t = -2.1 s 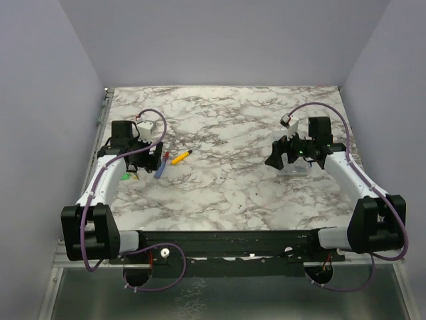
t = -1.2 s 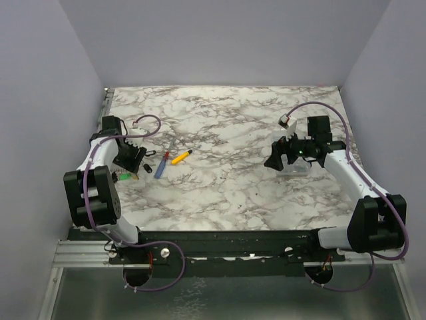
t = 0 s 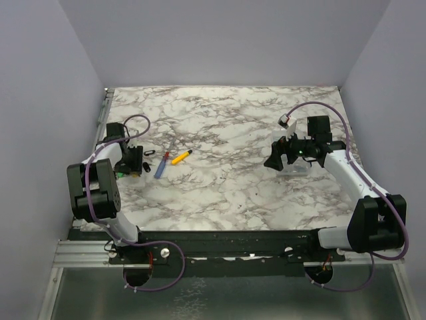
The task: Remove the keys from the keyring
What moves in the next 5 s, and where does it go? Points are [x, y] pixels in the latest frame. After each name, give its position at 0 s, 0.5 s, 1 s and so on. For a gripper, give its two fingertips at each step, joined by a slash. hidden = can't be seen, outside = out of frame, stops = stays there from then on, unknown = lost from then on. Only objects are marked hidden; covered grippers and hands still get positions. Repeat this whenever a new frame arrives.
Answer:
large metal keyring with tagged keys: [132, 163] [135, 155] [141, 143] [156, 132] [188, 119] [194, 116] [202, 127] [208, 126] [205, 122] [207, 121] [216, 124]
robot's left gripper: [129, 172]/[141, 171] [133, 167]/[133, 167] [124, 145]/[124, 145] [144, 111]/[144, 111] [180, 106]/[181, 107] [193, 108]/[193, 108] [207, 116]/[207, 116] [210, 116]/[210, 116] [211, 113]/[211, 113] [210, 111]/[210, 111] [218, 116]/[219, 116]
robot's right gripper: [264, 163]/[277, 152] [264, 163]/[276, 152] [261, 161]/[273, 151] [258, 152]/[267, 140] [237, 153]/[242, 138] [218, 141]/[225, 124] [196, 140]/[207, 125] [199, 131]/[217, 121] [195, 130]/[215, 125] [199, 126]/[221, 122] [219, 127]/[236, 120]

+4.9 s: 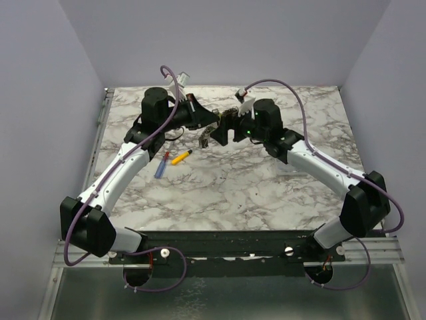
large metal keyring with tagged keys: [215, 125] [219, 123] [222, 125] [220, 128] [223, 128] [242, 129] [261, 132] [244, 131] [237, 139] [236, 144] [232, 147]
robot's left gripper: [218, 116]/[218, 116] [219, 115]/[220, 115] [223, 113]/[223, 113] [224, 115]/[225, 115] [213, 122]/[217, 124] [172, 120]/[188, 123] [180, 128]/[194, 133] [206, 131]/[213, 139] [218, 135]/[226, 147] [223, 140]/[228, 148] [229, 146]/[234, 153]
robot's right gripper: [211, 133]/[229, 125] [222, 125]/[237, 117] [221, 135]/[228, 131] [218, 131]/[220, 133] [224, 123]/[226, 122] [247, 118]/[249, 114] [257, 129]/[255, 126] [241, 120]/[240, 117] [235, 127]/[234, 123] [235, 135]/[234, 131] [233, 139]/[232, 135]

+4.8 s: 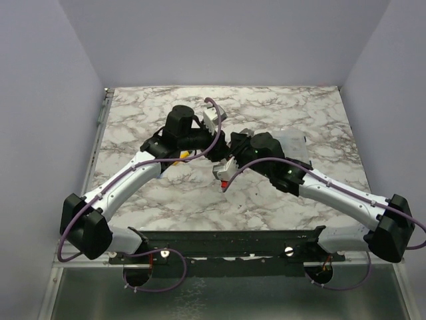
large metal keyring with tagged keys: [234, 145] [228, 149] [224, 150] [225, 157] [231, 168] [235, 166] [242, 165] [242, 171] [238, 163] [234, 152] [232, 152]
robot's left gripper: [227, 143]/[233, 152] [232, 151]/[232, 152] [217, 145]/[218, 146] [217, 159]/[218, 160] [226, 168]/[226, 169] [224, 160]/[225, 173] [203, 145]/[206, 164] [182, 135]/[191, 154] [201, 145]/[206, 163] [209, 149]/[214, 166] [207, 161]/[208, 166]
robot's right gripper: [233, 138]/[231, 134] [234, 139]/[233, 135] [243, 151]/[243, 123] [247, 154]/[250, 130] [236, 174]/[235, 160] [235, 168]/[235, 168] [242, 166]/[242, 165] [241, 161]/[241, 161] [240, 160]/[240, 160] [232, 150]/[231, 150] [232, 147]/[231, 146]

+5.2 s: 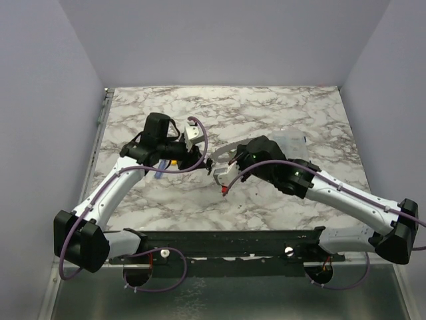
large metal keyring with tagged keys: [231, 153] [236, 160] [236, 164] [234, 166] [231, 168] [230, 169] [231, 171] [235, 171] [236, 172] [232, 176] [228, 180]
robot's left gripper: [205, 159]/[207, 165] [202, 149]/[208, 162] [203, 146]/[211, 157] [208, 151]/[215, 158] [211, 149]/[218, 155] [212, 151]/[217, 156] [209, 152]/[215, 158] [199, 154]/[203, 165] [203, 170]/[202, 184] [206, 180]/[203, 196] [208, 181]/[205, 197]
robot's right gripper: [238, 146]/[238, 146] [244, 157]/[244, 156] [239, 163]/[240, 162] [237, 166]/[237, 165] [233, 167]/[233, 167] [232, 168]/[232, 168] [232, 171]/[233, 171] [236, 169]/[236, 169] [237, 175]/[237, 174] [234, 178]/[234, 178] [232, 180]/[231, 179]

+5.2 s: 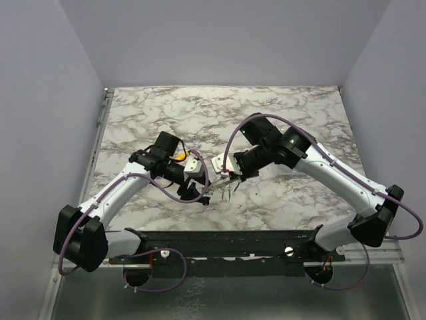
large metal keyring with tagged keys: [226, 181] [229, 171] [232, 161] [234, 144] [230, 135] [226, 138] [225, 139] [224, 140] [224, 141] [224, 143] [222, 149]
robot's left gripper: [213, 187]/[208, 201] [201, 190]/[199, 195] [202, 169]/[202, 182] [200, 147]/[204, 158] [200, 135]/[206, 146] [201, 132]/[208, 140] [197, 131]/[205, 139] [196, 131]/[204, 139] [202, 135]/[204, 137] [205, 136]/[208, 140] [202, 136]/[203, 137]
robot's right gripper: [231, 178]/[230, 177] [237, 170]/[237, 169] [236, 160]/[236, 159] [234, 136]/[235, 136] [234, 129]/[234, 128] [227, 132]/[227, 132] [223, 136]/[223, 135] [223, 137]/[224, 136] [223, 138]/[224, 137] [222, 139]/[222, 139] [232, 144]/[232, 143]

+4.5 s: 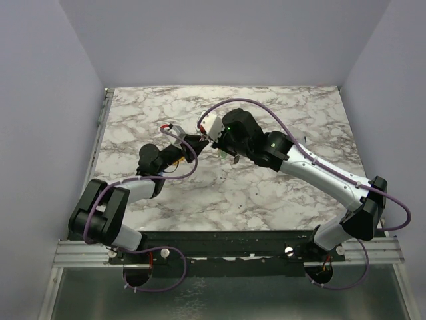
large metal keyring with tagged keys: [224, 143] [222, 149] [219, 156] [216, 162] [215, 166] [212, 172] [210, 180] [209, 186] [212, 183] stops
robot's left gripper: [205, 136]/[208, 140] [202, 136]/[203, 137] [199, 141]/[200, 142] [207, 148]/[208, 149] [214, 149]/[214, 149] [211, 153]/[211, 154] [204, 164]/[204, 164] [209, 166]/[209, 166] [215, 165]/[215, 166] stops
robot's right gripper: [222, 139]/[222, 139] [232, 144]/[232, 143] [228, 156]/[229, 155] [228, 173]/[232, 164] [233, 176]/[242, 156] [230, 168]/[238, 146] [225, 172]/[227, 147] [222, 178]/[221, 161] [217, 176]/[217, 165] [216, 174]/[216, 168] [217, 172]/[217, 172]

